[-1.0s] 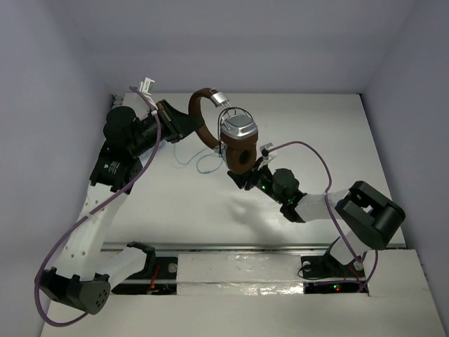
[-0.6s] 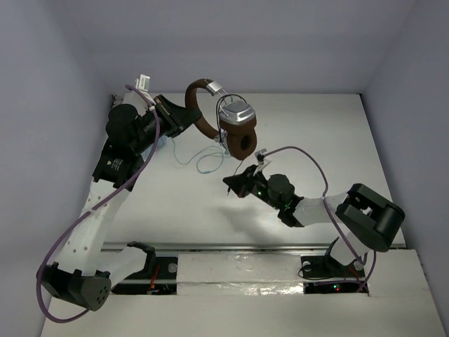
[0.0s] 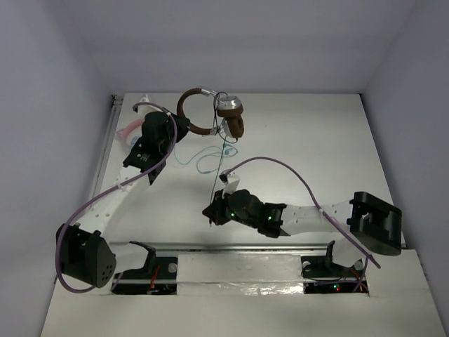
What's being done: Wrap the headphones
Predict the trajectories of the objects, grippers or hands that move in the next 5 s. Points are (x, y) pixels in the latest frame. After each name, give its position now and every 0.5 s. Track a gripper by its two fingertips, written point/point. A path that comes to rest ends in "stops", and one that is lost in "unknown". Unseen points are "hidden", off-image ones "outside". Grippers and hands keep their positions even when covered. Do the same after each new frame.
brown and silver headphones: (213, 114) (224, 164) (232, 181) (235, 184) (237, 186) (238, 187) (239, 188) (241, 189) (260, 175) (284, 166) (289, 170)
thin black headphone cable: (220, 146) (222, 178) (238, 190) (240, 191) (242, 192) (242, 193) (243, 195) (244, 196) (262, 183) (285, 174) (291, 174)
robot's left gripper: (187, 119)/(187, 119) (196, 165)/(196, 165) (206, 178)/(206, 178) (208, 182)/(208, 182) (208, 184)/(209, 184) (208, 184)/(209, 184) (209, 184)/(209, 184) (210, 183)/(210, 183) (228, 169)/(228, 169) (258, 156)/(258, 156) (259, 165)/(266, 165)
robot's right gripper: (204, 210)/(204, 210) (200, 203)/(200, 203) (217, 172)/(217, 172) (234, 154)/(234, 154) (245, 151)/(245, 151) (250, 146)/(251, 151) (252, 141)/(253, 155) (262, 127)/(266, 138) (317, 128)/(317, 128) (338, 138)/(345, 143) (329, 140)/(342, 148)

